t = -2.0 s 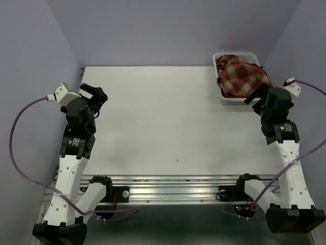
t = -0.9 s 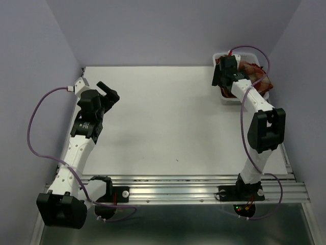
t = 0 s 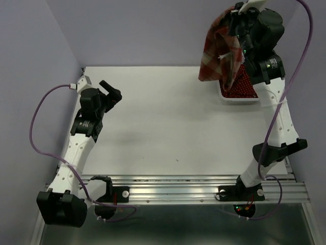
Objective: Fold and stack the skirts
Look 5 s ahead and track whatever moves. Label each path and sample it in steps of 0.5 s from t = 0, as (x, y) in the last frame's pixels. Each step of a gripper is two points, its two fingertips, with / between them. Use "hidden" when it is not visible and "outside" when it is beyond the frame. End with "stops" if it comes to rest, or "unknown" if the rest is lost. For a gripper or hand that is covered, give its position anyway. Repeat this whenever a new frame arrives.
red plaid skirt: (222, 50) (155, 75) (159, 106) (164, 108) (164, 108) (164, 108) (162, 107) (161, 103) (148, 100) (149, 73) (152, 80)
robot's left gripper: (106, 101)/(119, 91) (100, 100)/(113, 89) (104, 107)/(117, 96) (129, 129)/(142, 122) (140, 133)/(151, 128) (148, 125)/(151, 124) (147, 121)/(147, 121) (134, 98)/(134, 98) (99, 53)/(99, 53) (108, 31)/(108, 31) (105, 62)/(105, 62)
robot's right gripper: (230, 9)/(230, 9) (172, 26)/(172, 26) (185, 110)/(194, 107) (192, 109)/(209, 110) (196, 123)/(212, 125) (195, 129)/(211, 130) (192, 128)/(206, 126) (195, 106)/(195, 106) (207, 73)/(207, 72) (194, 55)/(194, 55) (191, 82)/(192, 81)

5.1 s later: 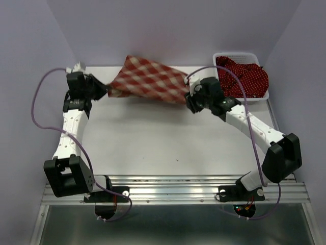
red plaid skirt: (152, 81) (151, 97) (150, 102) (150, 102) (150, 102) (153, 103) (141, 99) (138, 76) (150, 63) (158, 112) (154, 119)
robot's left gripper: (108, 88)/(108, 88) (86, 110)/(99, 96) (97, 131)/(108, 118) (102, 134)/(111, 123) (109, 126)/(109, 126) (104, 109)/(104, 109) (64, 51)/(64, 51) (89, 32)/(89, 32) (94, 63)/(94, 63) (101, 125)/(101, 125) (96, 124)/(96, 124)
robot's right gripper: (186, 107)/(191, 103) (181, 121)/(195, 113) (182, 123)/(198, 125) (180, 129)/(194, 132) (182, 130)/(186, 131) (187, 113)/(187, 113) (208, 69)/(208, 69) (200, 47)/(200, 47) (203, 73)/(203, 73) (197, 136)/(197, 136) (199, 136)/(199, 136)

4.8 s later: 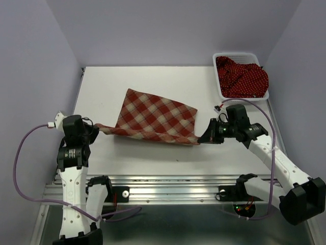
red plaid skirt: (155, 119) (152, 120) (151, 116) (151, 115) (150, 114) (150, 114) (150, 114) (156, 121) (163, 130) (166, 133) (167, 133)
robot's left gripper: (95, 127)/(95, 127) (99, 113)/(99, 113) (109, 94)/(109, 94) (114, 91)/(115, 90) (108, 97)/(120, 86) (108, 111)/(122, 103) (119, 113)/(132, 105) (127, 128)/(140, 121) (126, 131)/(141, 123) (120, 129)/(134, 121) (127, 136)/(137, 130)
robot's right gripper: (199, 141)/(199, 141) (199, 126)/(199, 126) (199, 118)/(199, 118) (195, 112)/(198, 113) (191, 110)/(205, 114) (181, 122)/(195, 122) (170, 122)/(182, 122) (179, 131)/(192, 133) (192, 127)/(206, 129) (204, 126)/(218, 130) (200, 135)/(207, 138)

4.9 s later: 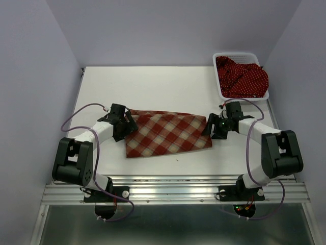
red plaid skirt: (166, 133) (170, 130) (170, 129) (164, 132) (162, 134) (161, 134) (161, 134) (161, 134) (161, 134) (160, 133) (158, 132)
robot's left gripper: (124, 137)/(136, 130) (134, 133)/(137, 132) (142, 133)/(144, 131) (145, 132)/(147, 131) (146, 133)/(148, 131) (143, 134)/(146, 131) (129, 133)/(141, 122) (137, 119)/(151, 112) (147, 128)/(154, 125) (149, 126)/(150, 125) (148, 117)/(149, 116)
robot's right gripper: (201, 134)/(210, 138) (204, 135)/(205, 135) (202, 117)/(204, 117) (174, 121)/(176, 121) (160, 130)/(162, 129) (152, 134)/(157, 132) (146, 133)/(160, 127) (153, 139)/(165, 129) (149, 146)/(160, 133) (149, 135)/(159, 124) (151, 136)/(165, 124)

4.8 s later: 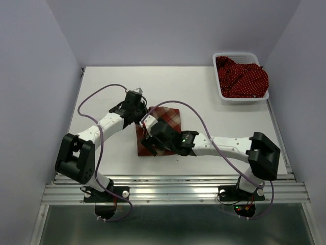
red plaid skirt: (159, 132) (156, 132) (155, 132) (159, 127) (163, 122) (174, 125) (176, 130) (172, 125) (147, 104) (111, 81) (106, 80)
robot's left gripper: (149, 120)/(151, 120) (143, 123)/(145, 123) (134, 130)/(144, 127) (123, 129)/(139, 121) (126, 133)/(141, 125) (138, 133)/(152, 127) (147, 138)/(161, 133) (155, 129)/(155, 129) (127, 98)/(127, 98) (93, 80)/(93, 80) (77, 66)/(93, 66)
robot's right gripper: (149, 144)/(161, 130) (158, 129)/(173, 121) (158, 129)/(172, 124) (149, 123)/(161, 115) (160, 111)/(173, 110) (174, 131)/(188, 134) (177, 126)/(191, 128) (182, 121)/(197, 124) (192, 110)/(208, 112) (203, 107)/(220, 108) (210, 98)/(227, 101)

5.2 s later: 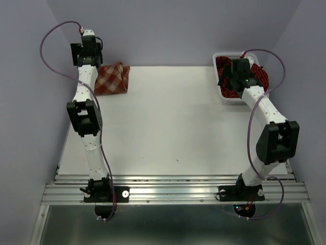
red polka-dot skirt: (241, 79) (241, 79) (240, 78) (239, 63) (208, 66) (159, 126) (166, 126) (166, 126) (167, 124) (166, 111) (170, 114)
robot's left gripper: (77, 61)/(94, 59) (94, 73)/(111, 66) (100, 90)/(115, 83) (99, 87)/(114, 79) (105, 97)/(119, 88) (106, 114)/(119, 103) (126, 143)/(138, 134) (136, 150)/(145, 145) (146, 140)/(146, 140) (122, 89)/(122, 89) (94, 83)/(94, 83)
robot's right gripper: (224, 82)/(241, 87) (237, 81)/(252, 86) (246, 79)/(246, 79) (256, 33)/(256, 33) (208, 20)/(208, 20) (193, 101)/(205, 100) (201, 120)/(216, 121) (197, 137)/(210, 140) (198, 135)/(198, 135) (216, 90)/(216, 90) (233, 85)/(233, 85)

